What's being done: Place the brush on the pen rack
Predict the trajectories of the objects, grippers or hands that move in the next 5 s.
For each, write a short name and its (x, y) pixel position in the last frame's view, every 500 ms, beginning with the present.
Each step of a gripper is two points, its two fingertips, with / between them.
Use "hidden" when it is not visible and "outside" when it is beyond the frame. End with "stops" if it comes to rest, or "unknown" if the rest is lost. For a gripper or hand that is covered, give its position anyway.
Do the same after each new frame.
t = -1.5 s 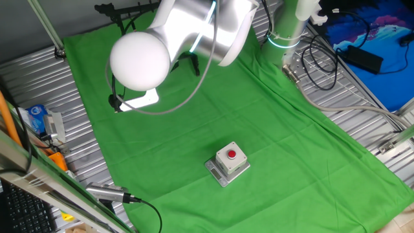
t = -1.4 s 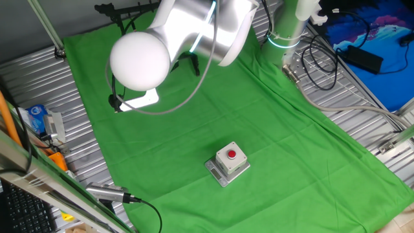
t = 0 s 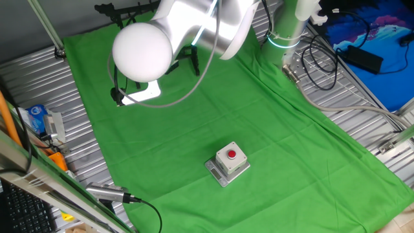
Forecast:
gripper: (149, 64)/(147, 65) (148, 65)/(146, 65) (147, 65)/(146, 66) (147, 66)/(146, 66) (150, 65)/(143, 67) (156, 67)/(138, 70) (153, 75)/(141, 74) (151, 78)/(145, 77) (149, 79)/(149, 79) stops

